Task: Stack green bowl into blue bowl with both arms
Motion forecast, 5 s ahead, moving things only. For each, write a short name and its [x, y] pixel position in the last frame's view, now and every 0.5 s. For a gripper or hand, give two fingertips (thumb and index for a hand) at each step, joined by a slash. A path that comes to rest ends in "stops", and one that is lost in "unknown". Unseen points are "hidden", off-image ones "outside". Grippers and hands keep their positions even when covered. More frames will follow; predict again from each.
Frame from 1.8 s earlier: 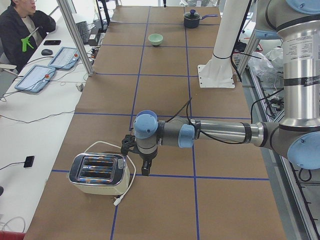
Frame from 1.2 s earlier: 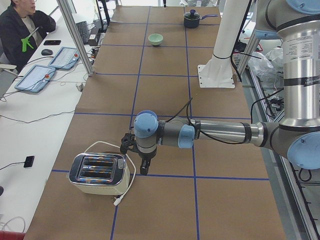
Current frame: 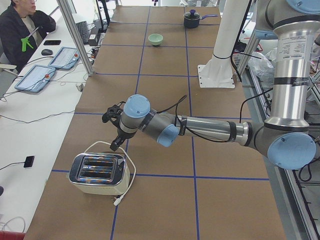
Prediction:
blue bowl: hidden hidden [146, 121] [145, 115] [144, 104] [143, 92] [152, 79] [157, 71] stops
robot's left gripper: [115, 147]/[127, 134] [123, 135]/[133, 122] [137, 132]/[143, 121] [142, 131]/[146, 124] [143, 119]/[143, 118] [143, 94]/[143, 93] [153, 80]/[153, 79] [156, 77]/[156, 76] [156, 77]/[156, 77] [151, 78]/[154, 70] [138, 92]/[144, 83]
robot's right gripper: [154, 9]/[152, 5] [151, 19]/[150, 15] [151, 24]/[150, 19] stops

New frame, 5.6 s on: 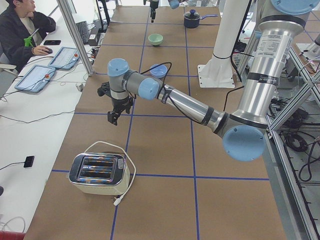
green bowl: [155, 40] [155, 40] [156, 40] [156, 40] [156, 40] [152, 39] [147, 39] [150, 50] [153, 61] [156, 67] [157, 68]
robot's left gripper: [113, 131]/[126, 120] [112, 171]/[126, 155] [119, 183]/[131, 165] [122, 186]/[134, 168] [125, 188]/[135, 170] [128, 189]/[135, 169] stops
robot's right gripper: [152, 25]/[152, 20] [154, 28]/[153, 24] [155, 36]/[153, 31] [155, 39]/[154, 36] [154, 38]/[154, 38] [151, 36]/[151, 36] [147, 38]/[147, 38] [151, 50]/[151, 50] [155, 61]/[155, 61] [157, 64]/[157, 63] [158, 64]/[158, 64]

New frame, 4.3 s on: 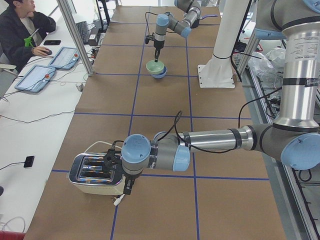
robot's left gripper: [128, 188]/[133, 168] [128, 188]/[133, 168] [128, 188]/[134, 168] [128, 188]/[134, 168] [128, 189]/[134, 168] [128, 188]/[134, 168] [129, 188]/[134, 167] [129, 186]/[132, 166] [129, 182]/[131, 162] [128, 178]/[131, 159] [129, 176]/[133, 157]
robot's right gripper: [156, 63]/[156, 63] [157, 64]/[157, 64] [159, 65]/[159, 65] [159, 65]/[159, 65] [159, 66]/[159, 65] [159, 66]/[160, 65] [154, 63]/[155, 61] [140, 44]/[141, 39] [140, 23]/[140, 18] [153, 11]/[152, 6] [162, 7]/[161, 3]

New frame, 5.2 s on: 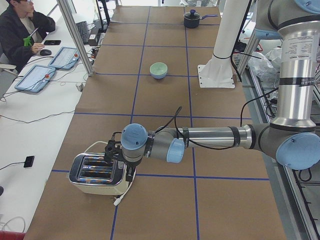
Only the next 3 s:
hand on the left: [42, 44]/[45, 47] [39, 44]/[41, 46] [35, 43]/[38, 45] [33, 40]/[36, 43] [33, 31]/[36, 35] [35, 29]/[39, 32] [39, 31]/[43, 32]
hand on the right: [29, 14]/[26, 13] [27, 14]/[26, 11] [25, 13]/[25, 10] [25, 13]/[25, 8] [29, 11]/[29, 6] [29, 13]/[30, 8] [28, 16]/[29, 11]
robot's left gripper: [130, 177]/[134, 158] [131, 177]/[135, 159] [132, 177]/[136, 158] [141, 178]/[144, 159] [142, 179]/[145, 160] stops

